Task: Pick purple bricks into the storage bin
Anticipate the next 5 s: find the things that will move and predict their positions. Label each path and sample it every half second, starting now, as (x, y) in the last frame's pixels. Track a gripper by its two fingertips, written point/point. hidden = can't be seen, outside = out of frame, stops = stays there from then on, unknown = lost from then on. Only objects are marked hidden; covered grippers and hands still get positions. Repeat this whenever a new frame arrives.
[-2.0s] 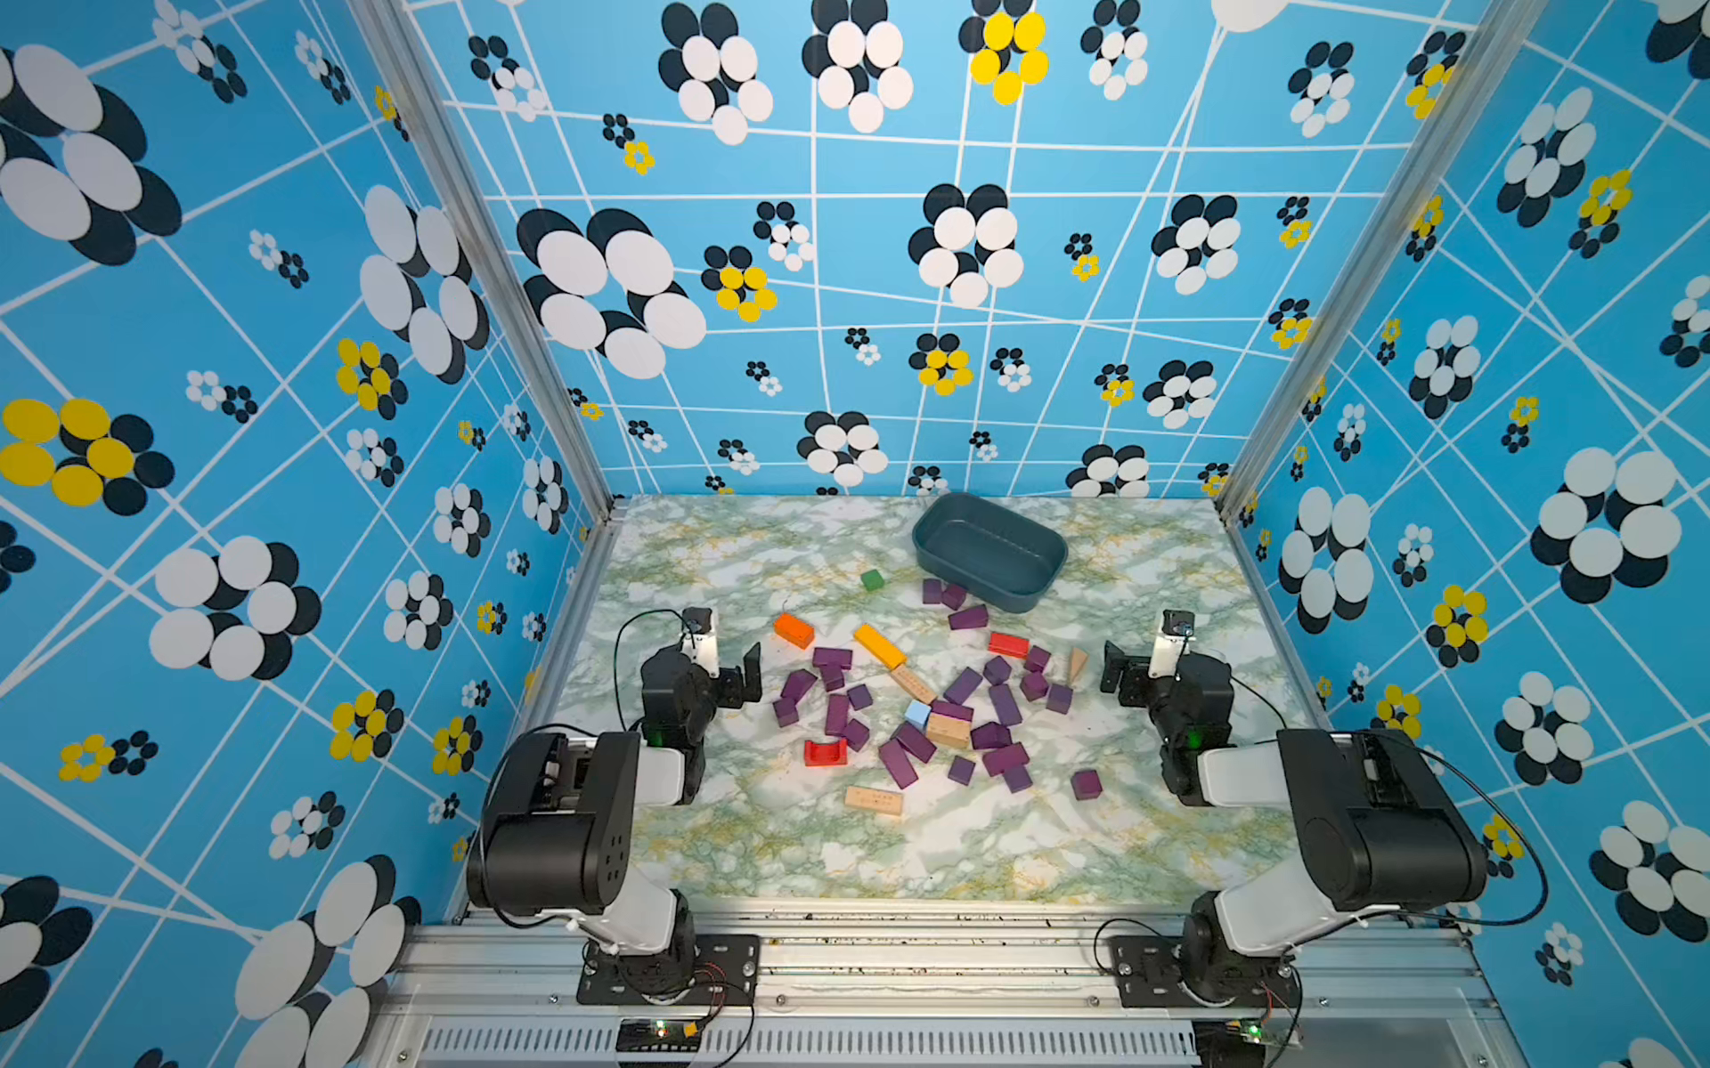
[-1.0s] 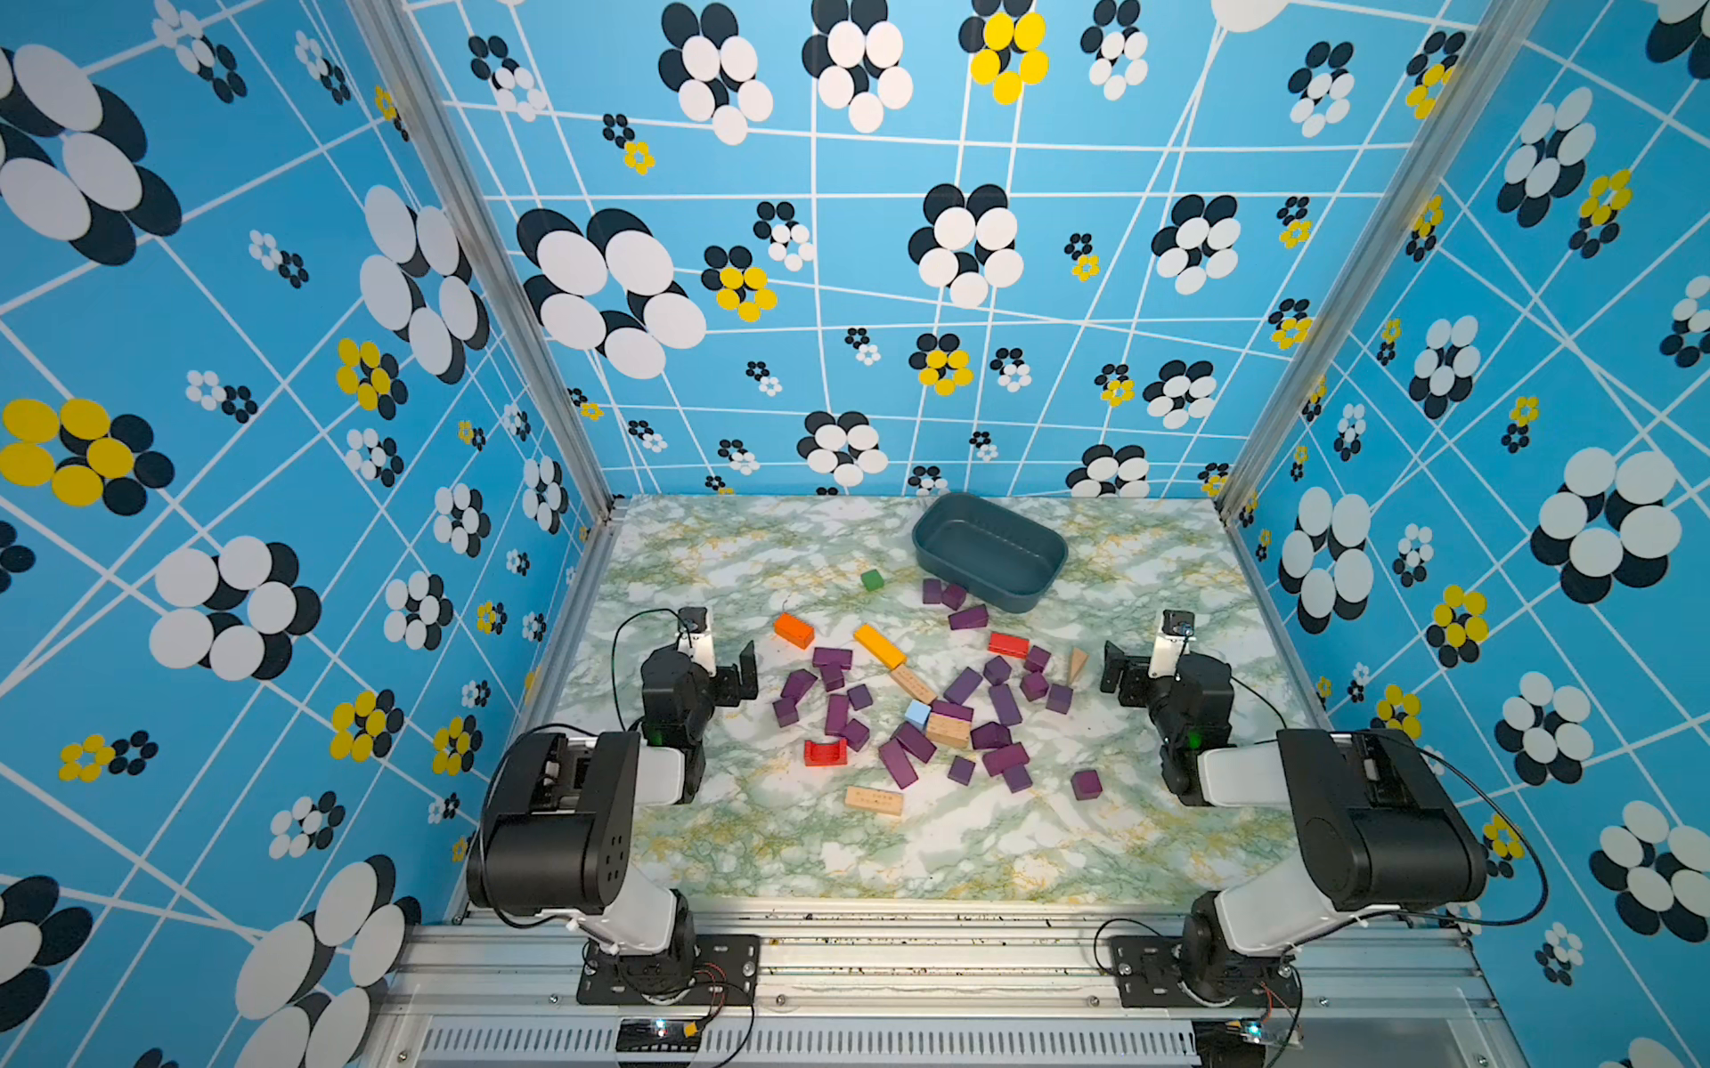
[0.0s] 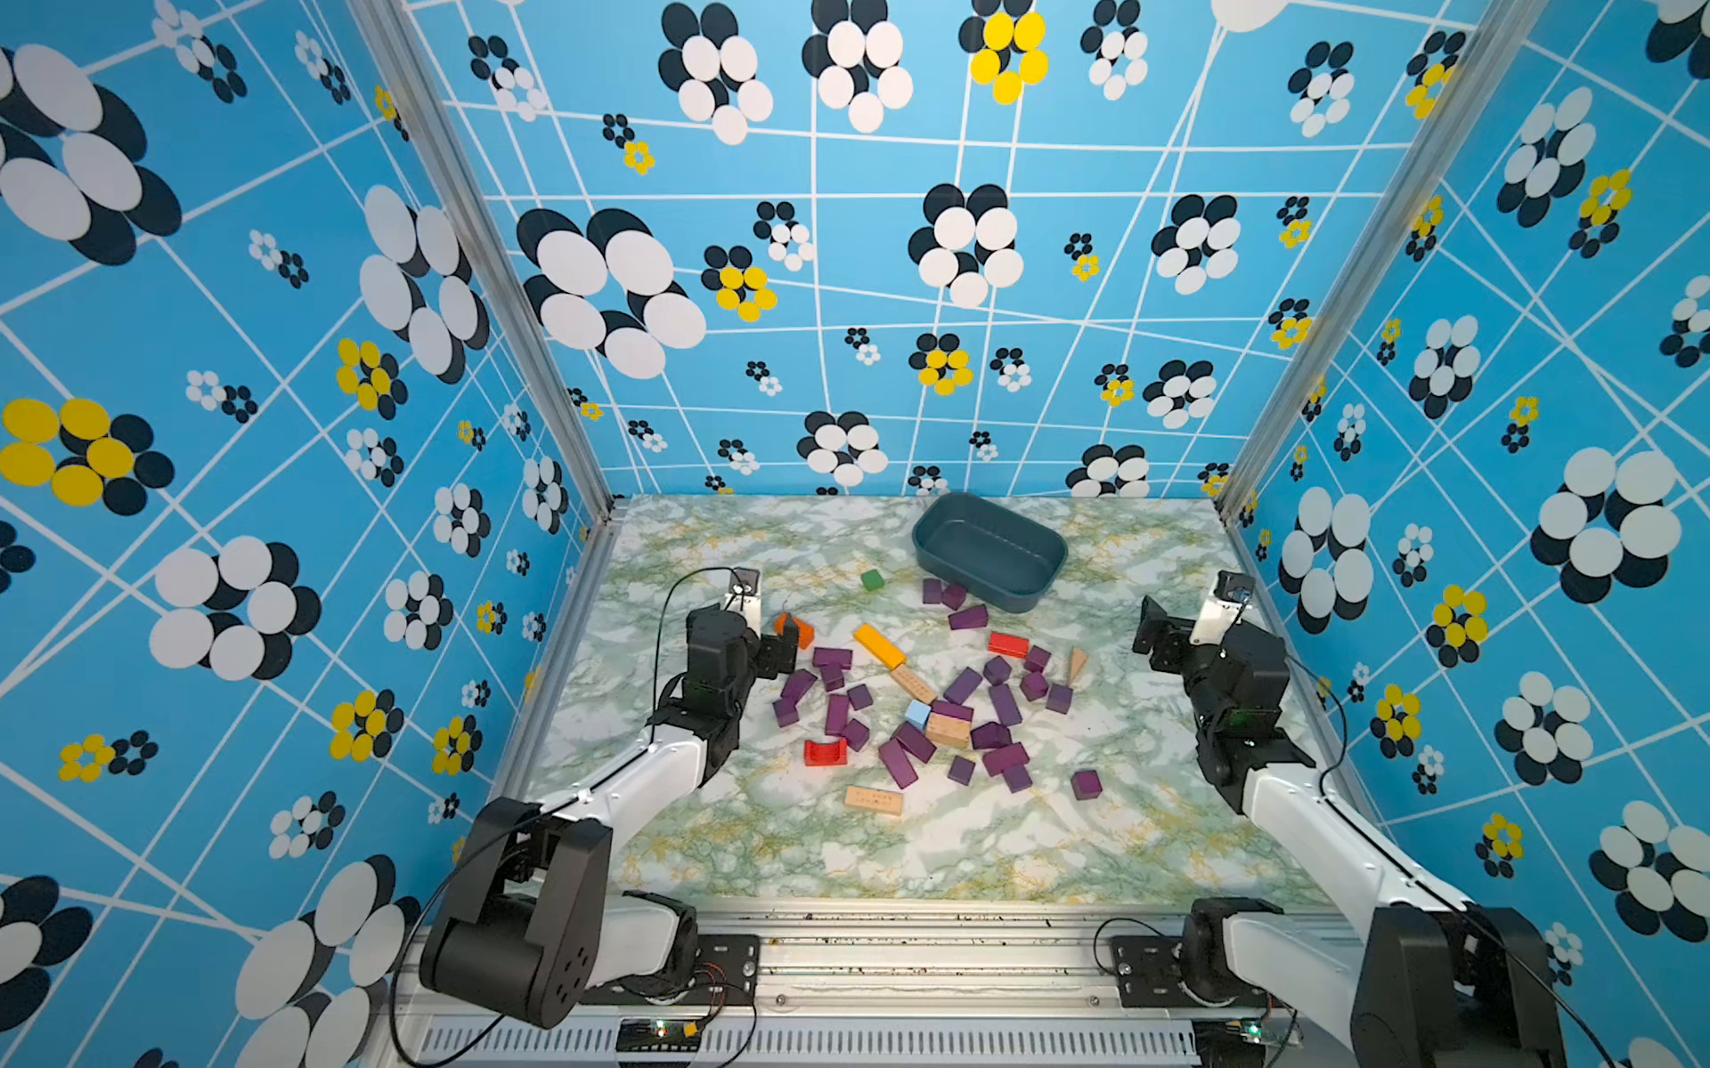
purple cube brick: (1087, 785) (1087, 785) (1087, 785) (1087, 785) hidden hidden hidden hidden hidden (1023, 566) (1021, 569)
robot's left gripper: (721, 607)/(788, 618) (848, 641)/(907, 681) (878, 676)/(934, 721) (881, 677)/(936, 720) (882, 675)/(938, 718) (881, 675)/(937, 717) (878, 674)/(935, 715) (852, 667)/(912, 699) (819, 665)/(882, 685) (793, 671)/(858, 684) (743, 684)/(811, 682)
robot's right gripper: (1146, 600)/(1213, 610) (1072, 646)/(1130, 652) (1055, 730)/(1109, 735) (1068, 773)/(1110, 782) (1070, 777)/(1102, 784) (1072, 783)/(1098, 789) (1072, 771)/(1093, 776) (1019, 643)/(1038, 646) (1006, 542)/(1024, 546) (1011, 550)/(1053, 555) (1023, 629)/(1068, 636)

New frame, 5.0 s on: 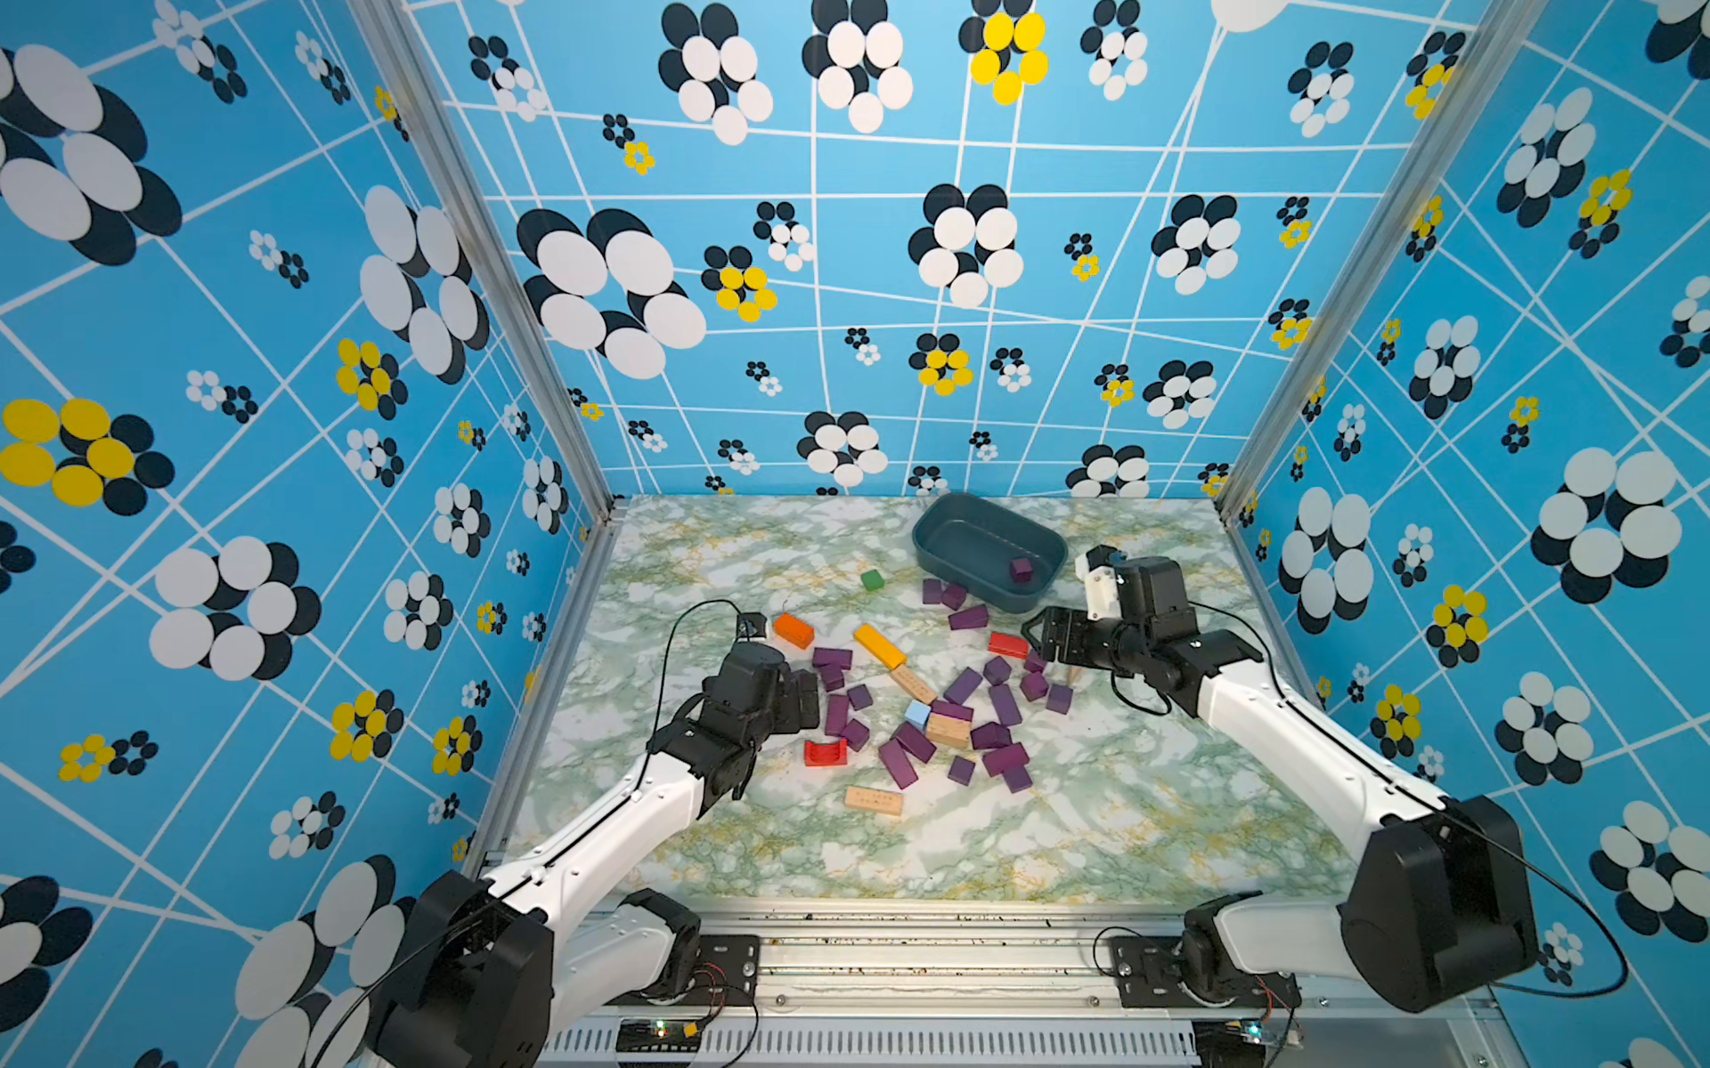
robot's left gripper: (743, 684)/(811, 682) (743, 714)/(810, 706) (757, 718)/(808, 709) (767, 713)/(798, 706) (771, 702)/(792, 699) (837, 617)/(858, 617) (935, 545)/(955, 548) (977, 520)/(996, 524) (957, 515)/(1003, 528) (903, 517)/(962, 539) (812, 626)/(880, 659)
robot's right gripper: (1023, 629)/(1068, 636) (1020, 679)/(1070, 685) (1023, 694)/(1071, 697) (1025, 693)/(1070, 699) (1026, 701)/(1072, 708) (1029, 704)/(1074, 710) (1037, 701)/(1086, 710) (1037, 707)/(1087, 717) (1038, 711)/(1089, 723) (1041, 712)/(1095, 724) (1039, 704)/(1080, 711)

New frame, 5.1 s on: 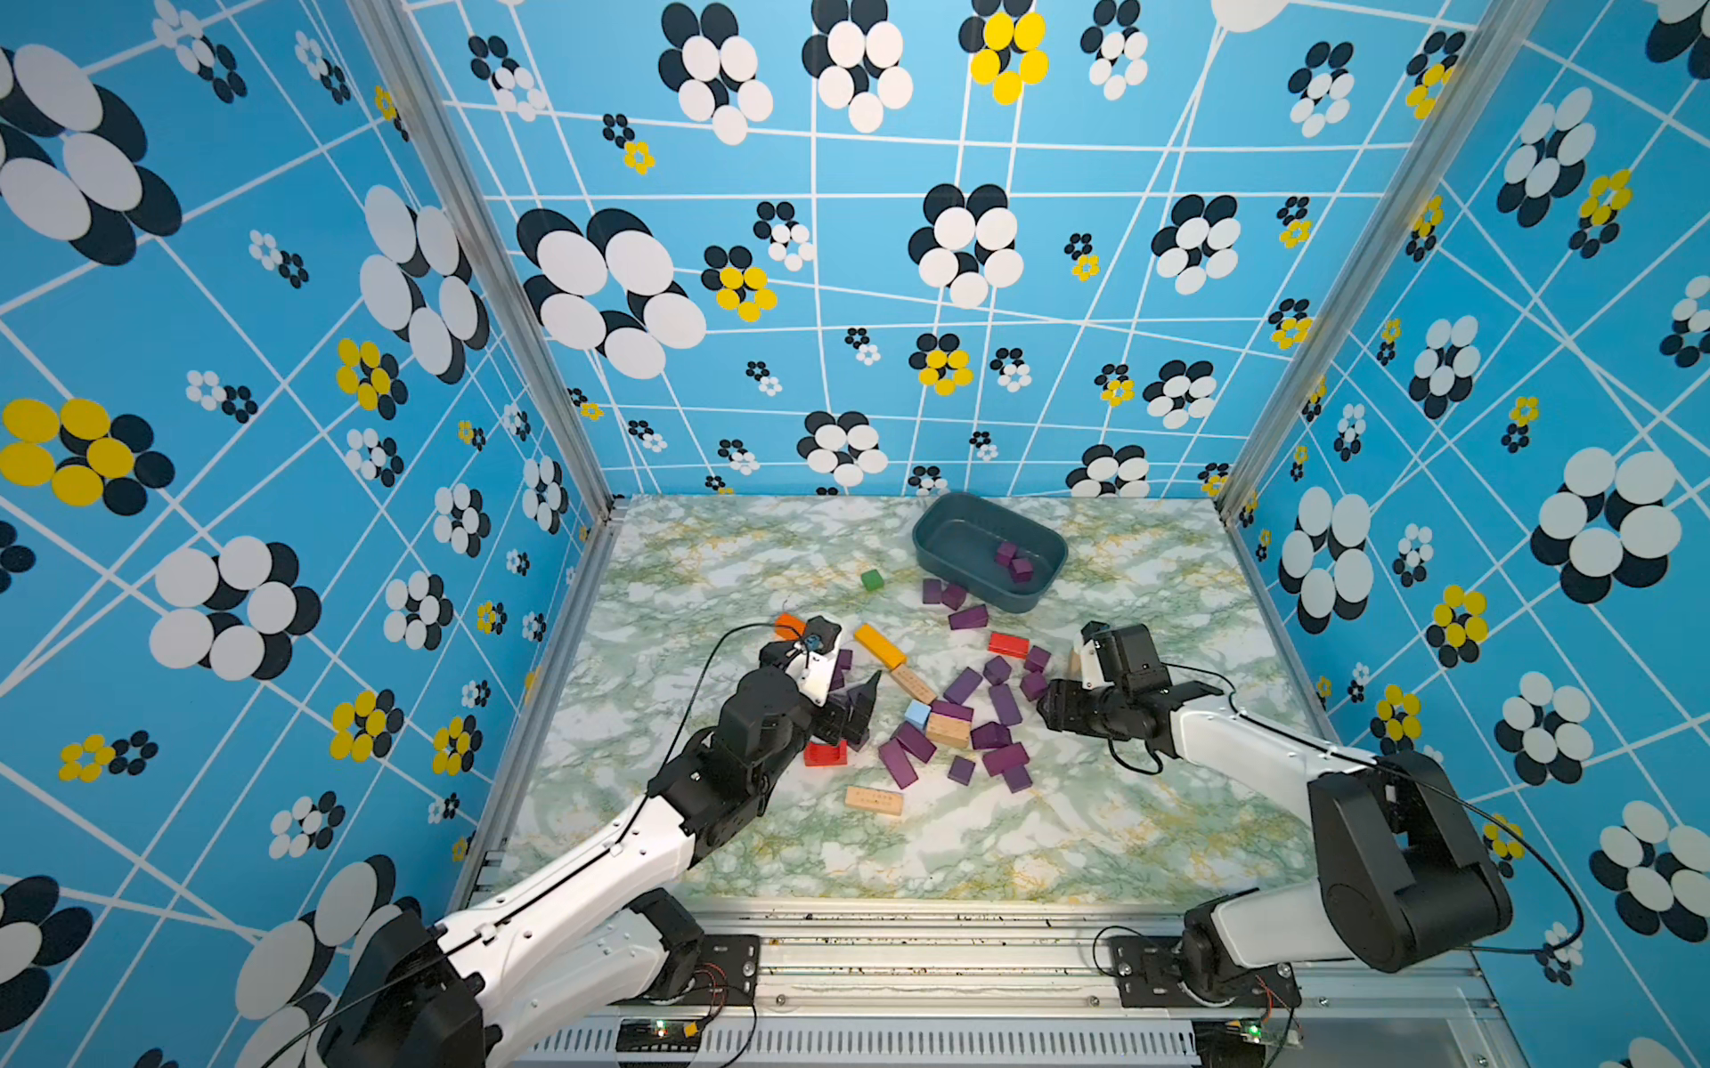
robot's left gripper: (812, 639)/(878, 674) (818, 676)/(878, 715) (813, 675)/(875, 710) (811, 677)/(873, 709) (794, 680)/(859, 705) (780, 682)/(847, 700) (782, 680)/(849, 700) (782, 680)/(849, 699) (779, 679)/(846, 697) (760, 694)/(828, 704) (739, 690)/(803, 691)
robot's right gripper: (1039, 707)/(1076, 713) (1040, 702)/(1071, 708) (1048, 693)/(1074, 698) (1053, 693)/(1073, 696) (1046, 644)/(1065, 648) (1015, 562)/(1033, 567) (999, 544)/(1016, 549) (1005, 544)/(1035, 550) (1053, 578)/(1100, 584) (1065, 652)/(1129, 654) (1052, 693)/(1109, 700)

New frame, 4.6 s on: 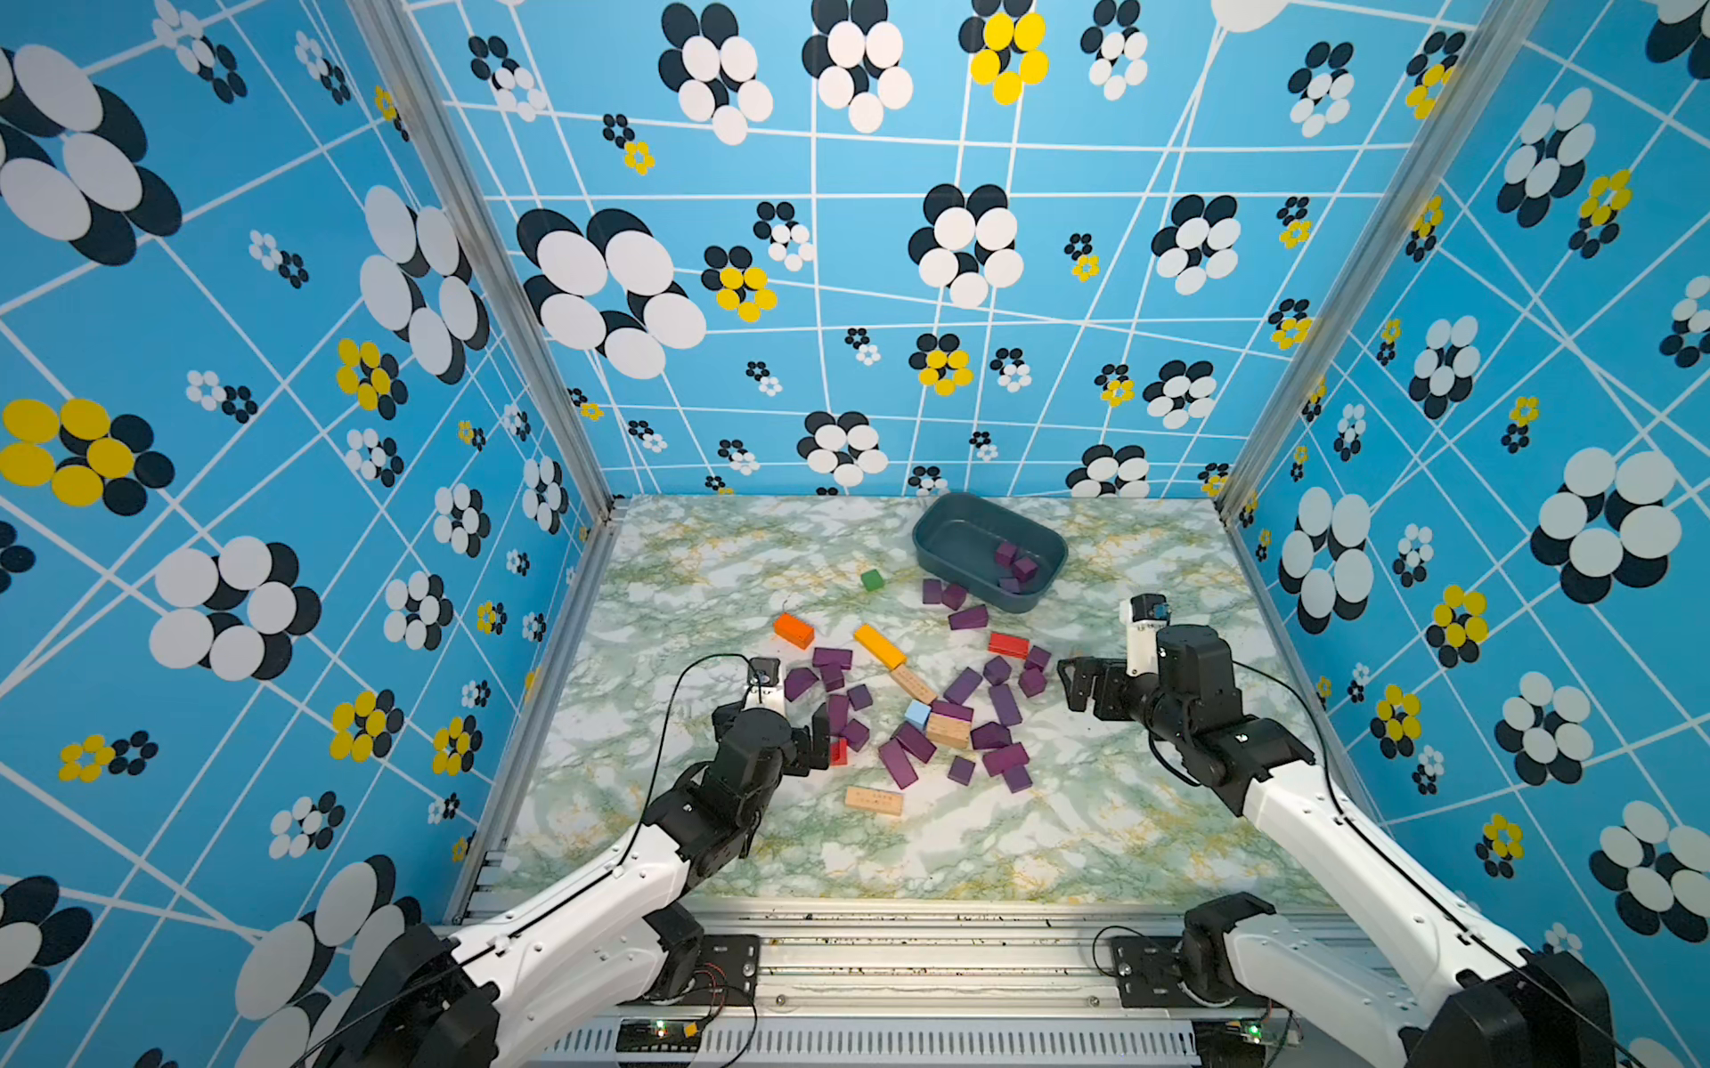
robot's left gripper: (754, 700)/(823, 707) (739, 689)/(796, 689) (769, 682)/(816, 684) (782, 677)/(827, 678) (776, 677)/(818, 681) (778, 675)/(814, 681) (788, 675)/(808, 679) (795, 678)/(814, 682) (809, 666)/(829, 670) (894, 572)/(914, 578) (955, 512)/(973, 515)
robot's right gripper: (1060, 665)/(1122, 668) (1051, 697)/(1106, 706) (1051, 692)/(1105, 703) (1054, 697)/(1110, 709) (1055, 698)/(1111, 710) (1055, 699)/(1112, 712) (1045, 701)/(1099, 710) (1040, 701)/(1091, 707) stops

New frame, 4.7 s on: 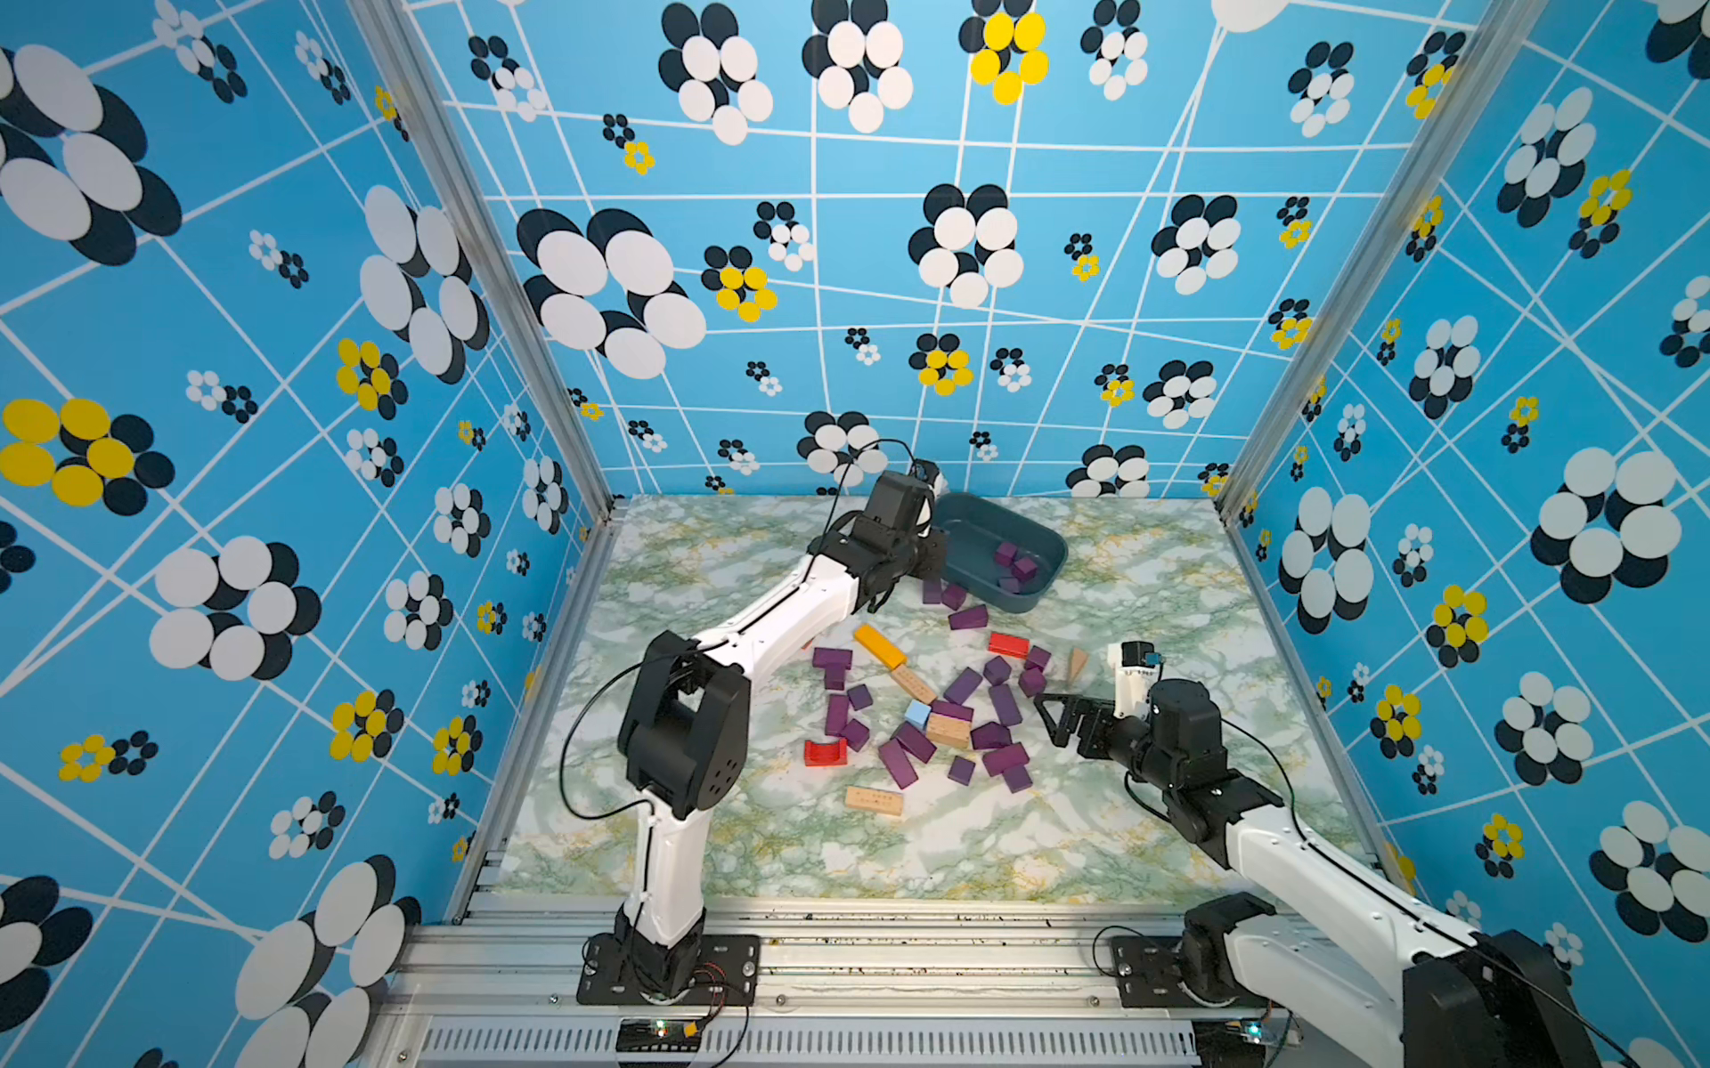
robot's left gripper: (924, 539)/(943, 544) (949, 512)/(967, 515) (933, 511)/(979, 524) (881, 538)/(947, 571) (834, 675)/(892, 719) (828, 690)/(886, 729) stops
robot's right gripper: (1037, 698)/(1085, 705) (1033, 706)/(1082, 715) (1032, 708)/(1080, 717) (1035, 712)/(1085, 720) (1037, 684)/(1089, 690) (1030, 678)/(1066, 677) (1026, 683)/(1054, 681) (1024, 688)/(1048, 687) (1026, 683)/(1048, 682) (1025, 663)/(1044, 662) (1012, 592)/(1029, 593)

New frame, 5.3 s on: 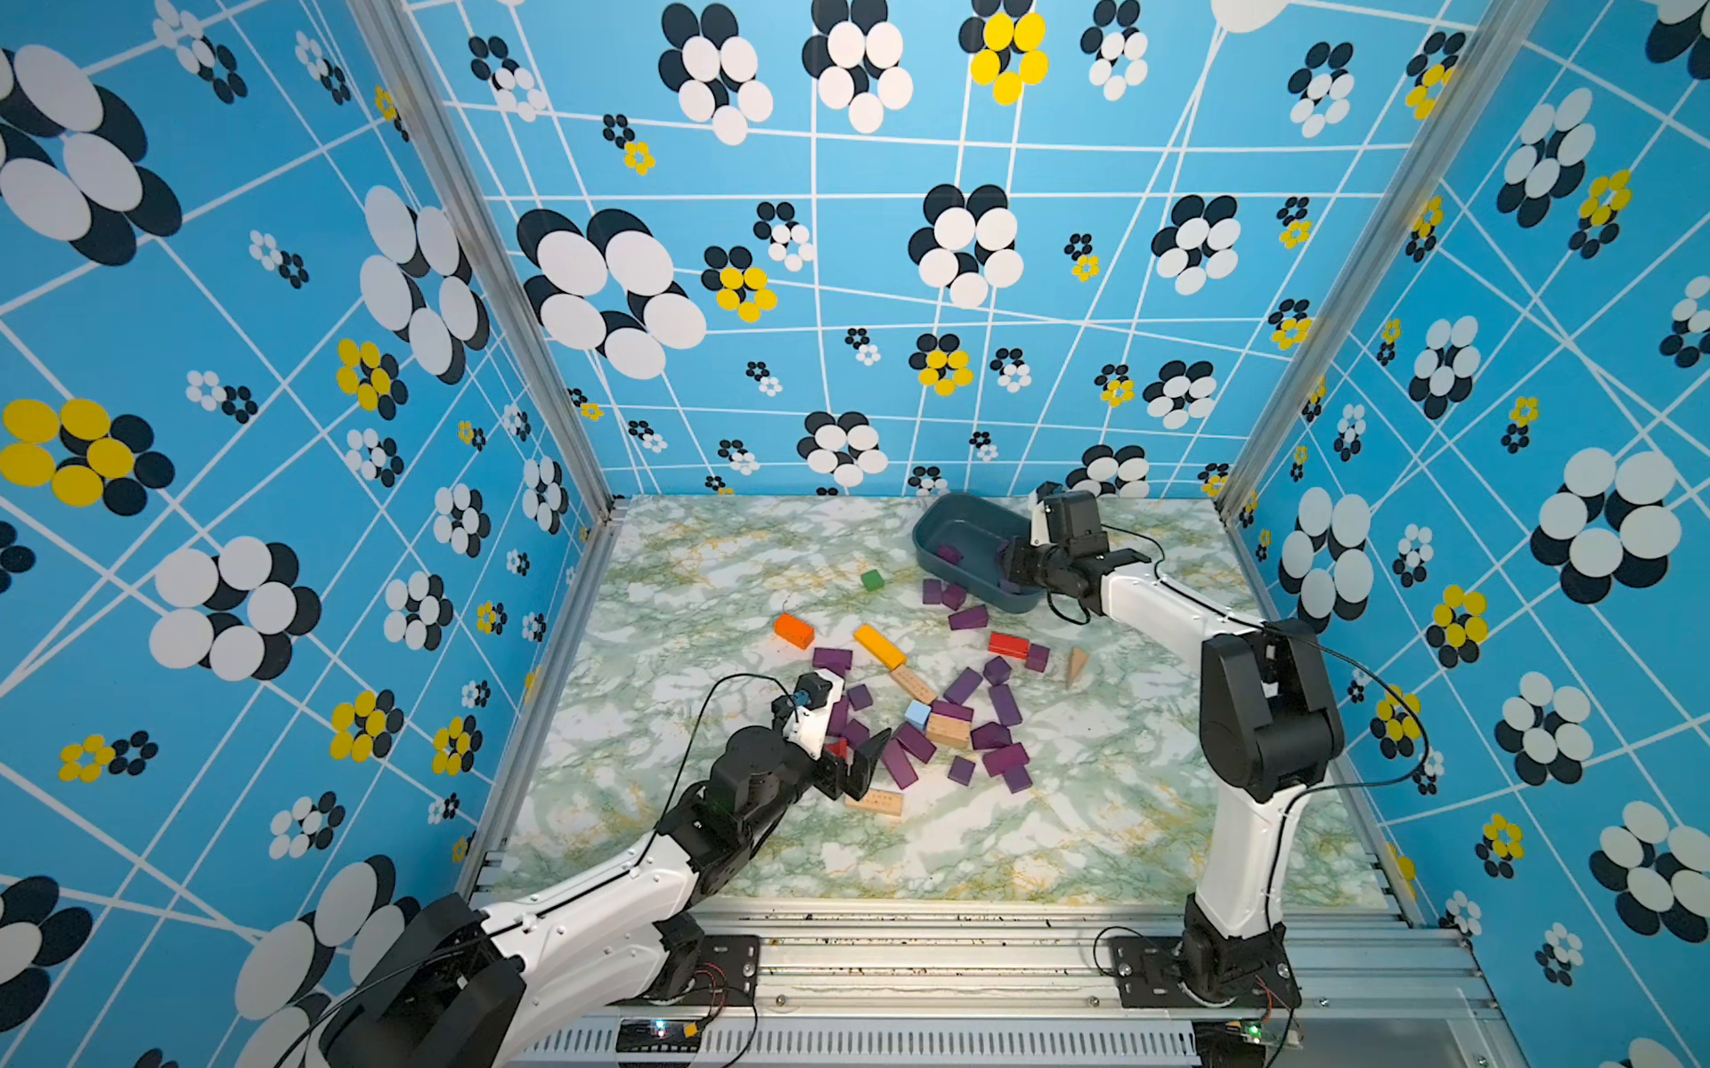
robot's left gripper: (832, 695)/(889, 732) (832, 695)/(889, 732) (832, 696)/(889, 733) (832, 691)/(889, 730) (824, 692)/(883, 728) (809, 697)/(871, 724) (783, 702)/(851, 718) (756, 725)/(824, 732) (751, 732)/(818, 734) (796, 707)/(855, 717) (843, 704)/(881, 721)
robot's right gripper: (1000, 556)/(1016, 559) (992, 551)/(1020, 556) (1018, 554)/(1053, 560) (1040, 630)/(1095, 632) (1053, 668)/(1114, 669) (1053, 688)/(1110, 693) (1050, 688)/(1105, 696) (1050, 691)/(1104, 701) stops

